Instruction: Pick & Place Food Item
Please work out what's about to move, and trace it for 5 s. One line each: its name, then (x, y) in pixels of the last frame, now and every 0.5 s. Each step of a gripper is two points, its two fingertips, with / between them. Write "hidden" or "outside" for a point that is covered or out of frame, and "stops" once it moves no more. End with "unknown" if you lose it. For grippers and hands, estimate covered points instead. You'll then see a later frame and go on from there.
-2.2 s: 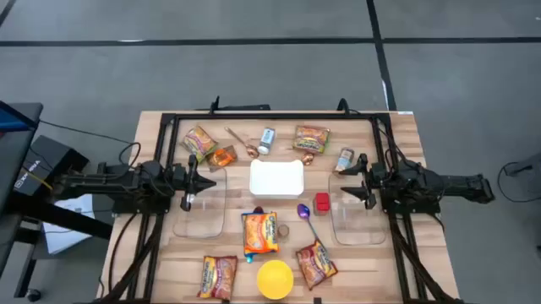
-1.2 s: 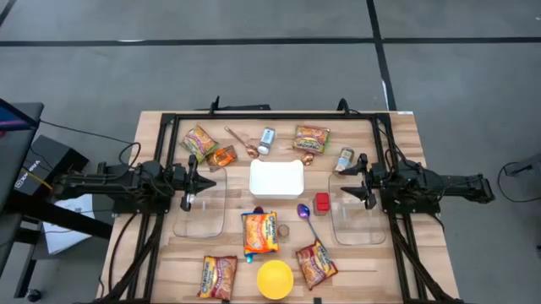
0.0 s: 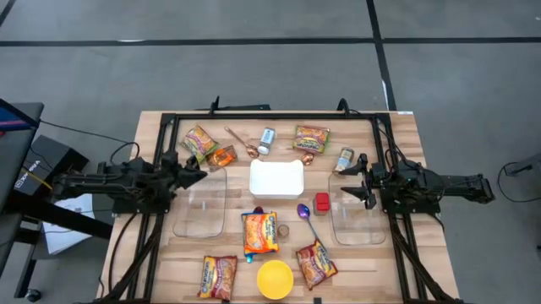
robot's left gripper: (208, 174)/(208, 174) (198, 160)/(198, 160) (183, 133)/(182, 133) (174, 106)/(172, 109) (175, 90)/(175, 101) (186, 96)/(187, 112) (195, 88)/(196, 104) (239, 80)/(244, 97) (242, 85)/(245, 108) (241, 95)/(242, 119) (244, 159)/(235, 186)
robot's right gripper: (340, 187)/(338, 173) (340, 186)/(338, 172) (369, 152)/(363, 142) (414, 116)/(403, 111) (453, 115)/(436, 104) (407, 98)/(401, 87) (381, 96)/(381, 85) stops

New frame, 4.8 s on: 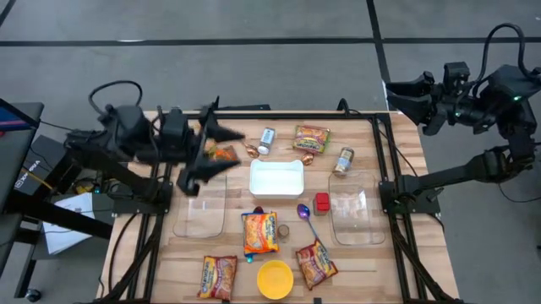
orange ramen packet: (260, 232) (260, 232) (260, 232) (260, 232) (260, 232) (260, 232) (260, 232) (260, 232) (260, 229) (262, 214) (226, 192)
robot's left gripper: (246, 140)/(241, 164) (236, 138)/(232, 167) (272, 168)/(275, 192) (275, 215)/(278, 234) (260, 231)/(261, 247) (266, 224)/(267, 235) (262, 228)/(262, 239) (263, 230)/(263, 235) (262, 236)/(262, 236) (265, 215)/(265, 215) (227, 182)/(227, 182)
robot's right gripper: (385, 97)/(384, 86) (385, 97)/(384, 86) (386, 107)/(382, 95) (394, 124)/(386, 110) (406, 124)/(397, 109) (403, 127)/(395, 113) stops

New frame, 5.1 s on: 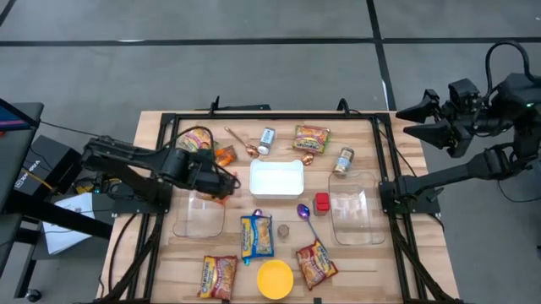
orange ramen packet: (217, 187) (206, 186) (206, 189) (206, 190) stops
robot's left gripper: (216, 181)/(216, 181) (201, 181)/(201, 181) (206, 186)/(206, 186) (205, 183)/(205, 183) (206, 183)/(207, 183) (203, 183)/(212, 183) (227, 179)/(235, 181) (251, 234)/(250, 237) outside (234, 300)/outside (231, 273)/(226, 284)
robot's right gripper: (401, 130)/(393, 116) (400, 131)/(393, 117) (400, 131)/(393, 117) (400, 131)/(393, 117) (400, 131)/(393, 117) (401, 131)/(394, 117) (406, 130)/(399, 116) (417, 128)/(408, 114) (421, 127)/(411, 114) stops

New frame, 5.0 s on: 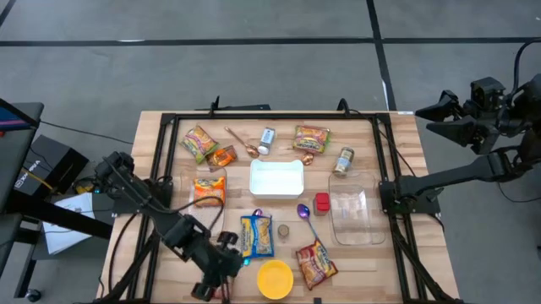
dark red ramen packet: (217, 277) (217, 277) (217, 277) (217, 278) (217, 279) (223, 264) (230, 245) (238, 226) (232, 207) (219, 202) (209, 198)
robot's left gripper: (231, 273)/(226, 284) (222, 274)/(220, 286) (218, 273)/(218, 281) (217, 273)/(216, 282) (217, 276)/(217, 279) (215, 281)/(215, 281) (218, 277)/(218, 277) (234, 230)/(234, 230) (228, 203)/(228, 203) (214, 197)/(214, 197) (205, 195)/(205, 195)
robot's right gripper: (424, 126)/(414, 114) (437, 124)/(425, 112) stops

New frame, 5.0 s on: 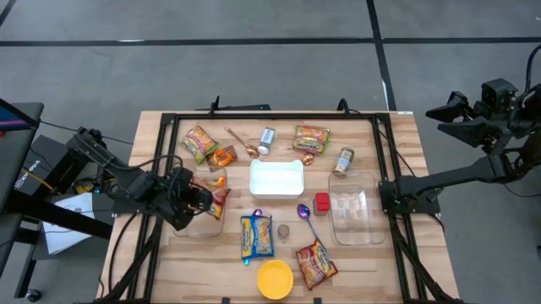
dark red ramen packet: (209, 198) (209, 207) (207, 210) (208, 212) (212, 213) (212, 214) (212, 215) stops
robot's left gripper: (205, 195)/(205, 195) (204, 201)/(204, 201) (200, 207)/(200, 207) (204, 216)/(204, 216) (204, 218)/(207, 218) (218, 214)/(219, 216) (191, 233)/(191, 233) (184, 232)/(184, 232) (231, 201)/(231, 201) (184, 83)/(184, 85) (197, 51)/(200, 56)
robot's right gripper: (435, 127)/(424, 114) (435, 126)/(423, 115) (435, 126)/(423, 115) (435, 126)/(423, 115) (435, 126)/(423, 115) (434, 125)/(423, 113) (433, 122)/(423, 110) (432, 118)/(423, 108) (431, 118)/(423, 107) (435, 112)/(426, 101) (432, 107)/(425, 97)

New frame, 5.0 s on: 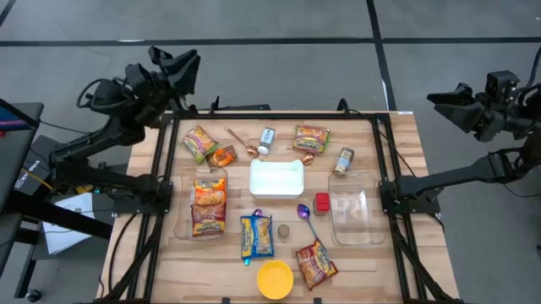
robot's left gripper: (197, 51)/(200, 56) (217, 55)/(221, 59) (221, 77)/(224, 80) (199, 111)/(203, 111) (197, 130)/(199, 128) (196, 140)/(199, 137) (197, 143)/(199, 141) (197, 142)/(198, 141) (201, 143)/(201, 143) (205, 140)/(205, 140) (204, 142)/(206, 141)
robot's right gripper: (432, 107)/(425, 97) (430, 106)/(424, 97) (429, 106)/(424, 97) (428, 106)/(424, 97) (419, 110)/(416, 101) (413, 112)/(410, 103) stops

